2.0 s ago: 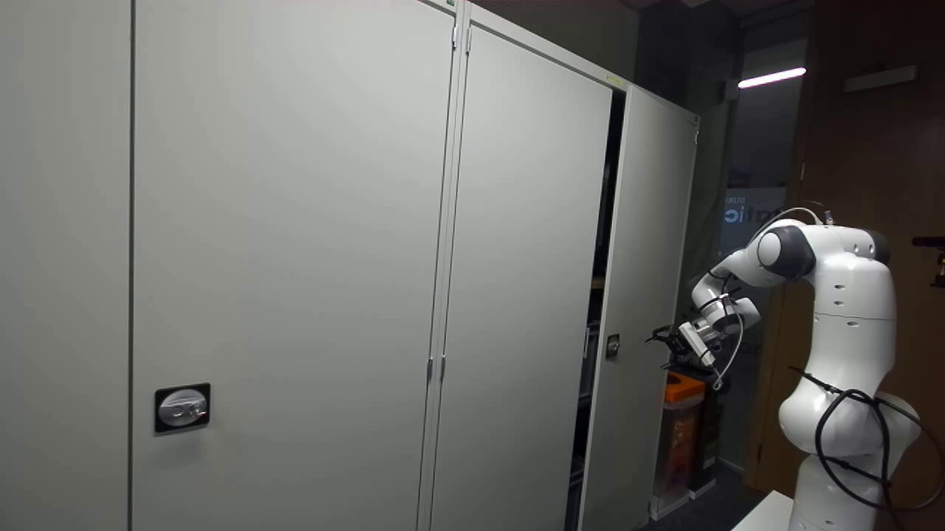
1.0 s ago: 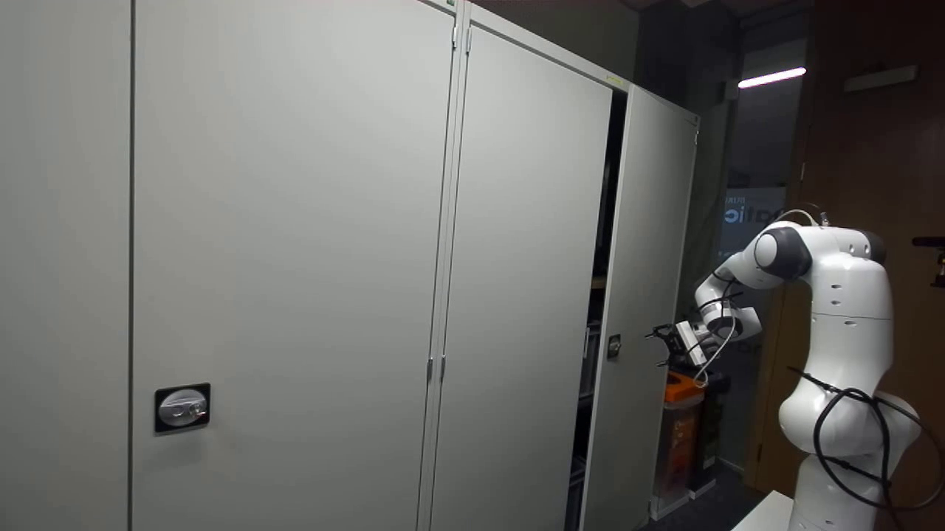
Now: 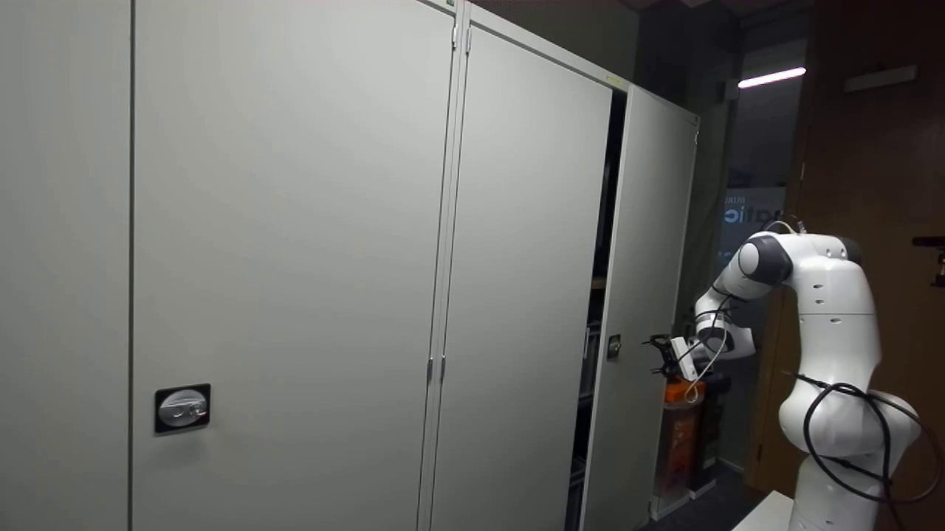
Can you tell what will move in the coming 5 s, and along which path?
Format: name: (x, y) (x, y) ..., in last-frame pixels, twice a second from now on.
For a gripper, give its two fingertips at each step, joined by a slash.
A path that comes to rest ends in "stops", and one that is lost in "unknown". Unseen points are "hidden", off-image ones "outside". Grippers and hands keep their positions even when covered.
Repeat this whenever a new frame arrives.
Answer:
gripper: (650, 370)/(641, 347) (642, 366)/(635, 343) (634, 363)/(629, 340) (628, 362)/(625, 340) (626, 361)/(624, 339) (622, 356)/(620, 343) (617, 352)/(616, 342) stops

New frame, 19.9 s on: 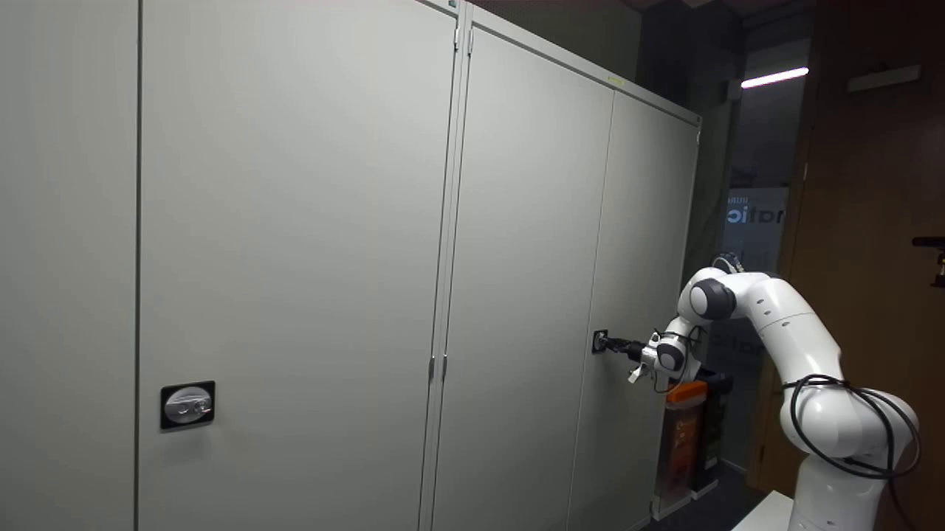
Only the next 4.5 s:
gripper: (601, 338)/(598, 340) (601, 338)/(597, 340) (601, 338)/(597, 340) (603, 335)/(598, 338) (619, 316)/(608, 322) (622, 321)/(611, 326) (626, 332)/(614, 333) (631, 342)/(619, 338) (638, 350)/(625, 341) (646, 355)/(631, 342)

